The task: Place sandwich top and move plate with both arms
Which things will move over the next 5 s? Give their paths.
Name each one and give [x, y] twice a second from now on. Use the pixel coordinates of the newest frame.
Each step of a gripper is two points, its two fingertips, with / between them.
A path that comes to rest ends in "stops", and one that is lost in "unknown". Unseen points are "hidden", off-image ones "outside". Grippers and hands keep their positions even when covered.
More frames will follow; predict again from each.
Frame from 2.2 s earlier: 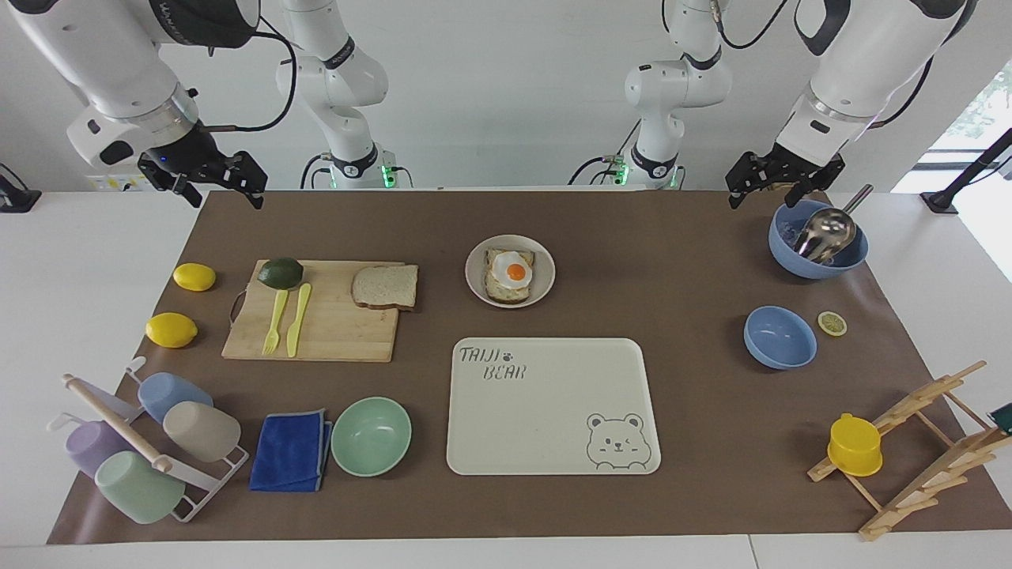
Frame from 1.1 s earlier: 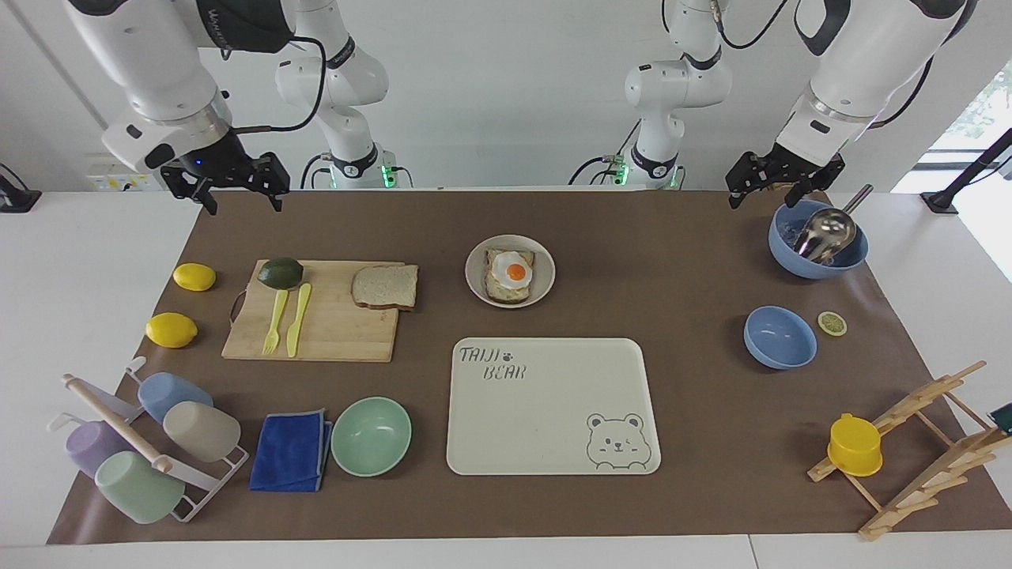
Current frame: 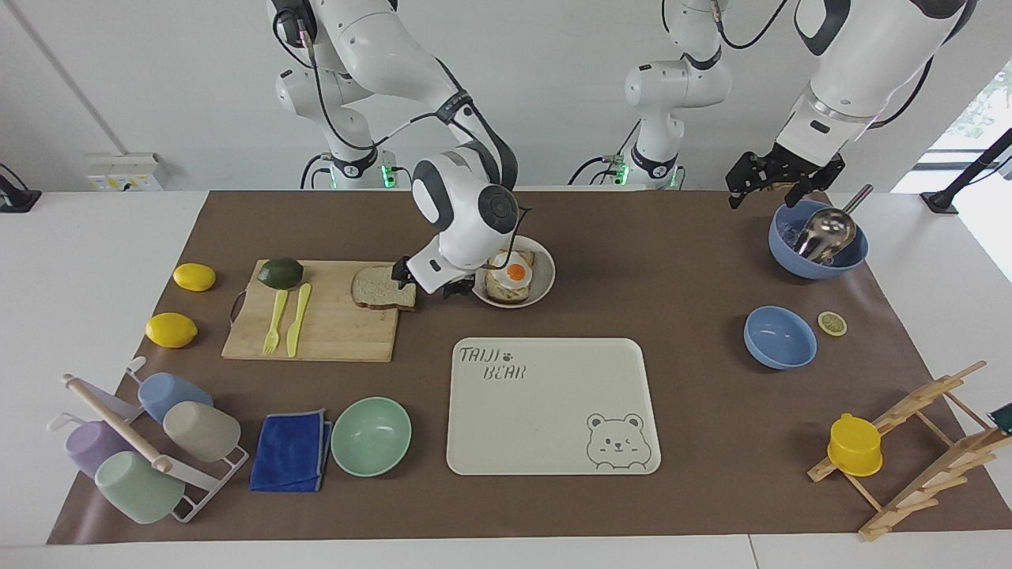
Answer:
plain bread slice: [384, 286] [384, 286] [384, 286] [384, 286] [384, 286] [410, 281] [469, 263] [502, 264] stops
robot's left gripper: [737, 204]/[788, 202] [737, 204]/[788, 202] [737, 204]/[788, 202] [737, 204]/[788, 202] [737, 204]/[788, 202] [737, 204]/[788, 202] [737, 204]/[788, 202] [737, 204]/[788, 202] [735, 204]/[787, 203] [721, 207]/[771, 206] [618, 227]/[663, 228]
robot's right gripper: [401, 286]/[442, 295] [392, 288]/[430, 296] [393, 285]/[422, 291] [391, 281]/[418, 287] [403, 281]/[412, 283] [428, 270]/[431, 271] [492, 245]/[496, 245] [518, 252]/[522, 252] [516, 254]/[538, 254] [418, 233]/[470, 236] [285, 216]/[342, 221]

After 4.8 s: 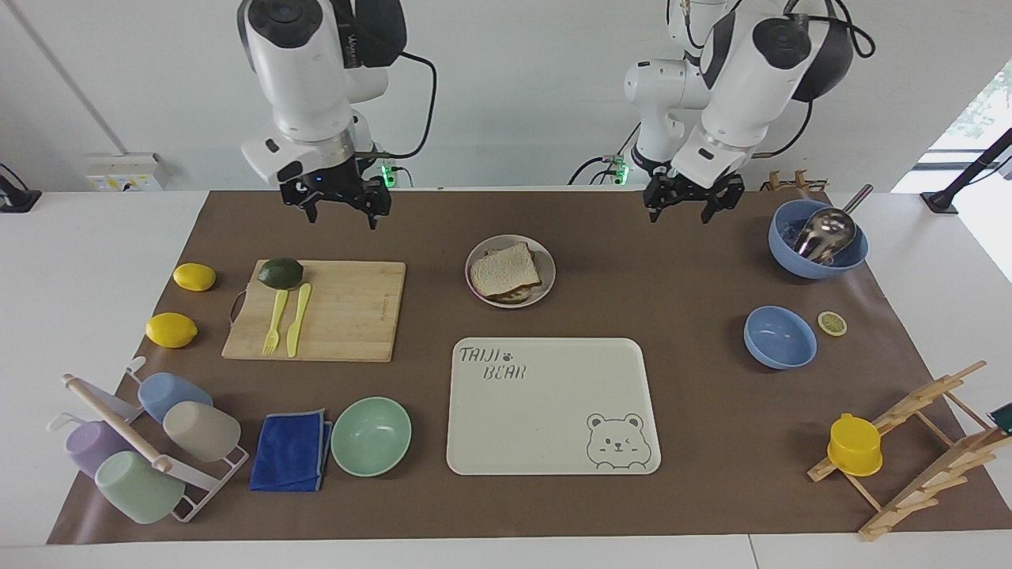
plain bread slice: [506, 270] [506, 270] [506, 270] [506, 270] [506, 270] [507, 272] [510, 277] [516, 288] [541, 331] [556, 394] [552, 407]
round white plate: [511, 270] [511, 270] [511, 270] [511, 270] [511, 270] [512, 272] [516, 277] [523, 287] [547, 328] [559, 389] [556, 403]
toast with fried egg: [509, 275] [509, 275] [509, 275] [509, 275] [509, 275] [511, 277] [514, 281] [522, 292] [545, 335] [558, 396] [554, 408]
robot's left gripper: [656, 219]/[703, 219] [565, 246]/[606, 249] [544, 263]/[581, 263] [541, 262]/[566, 261] [541, 263]/[560, 262] [545, 265]/[552, 265] [551, 268]/[553, 268] [561, 273]/[563, 272] [593, 308]/[595, 308] [603, 369]/[605, 368] [601, 384]/[603, 383]
robot's right gripper: [318, 219]/[373, 225] [247, 214]/[302, 218] [227, 210]/[281, 216] [209, 212]/[264, 215] [189, 210]/[244, 215] [184, 208]/[239, 212] [191, 209]/[247, 211] stops

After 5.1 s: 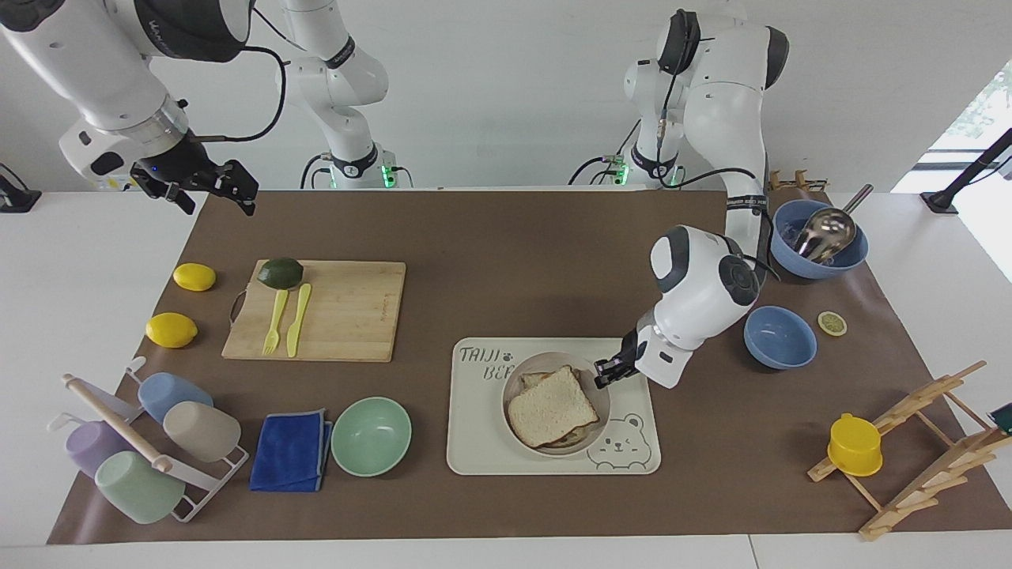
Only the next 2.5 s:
robot's left gripper: [600, 384]/[602, 384] [592, 385]/[608, 382] [630, 365]/[669, 357] [710, 287]/[757, 283] [730, 205]/[782, 203] [727, 203]/[777, 200]

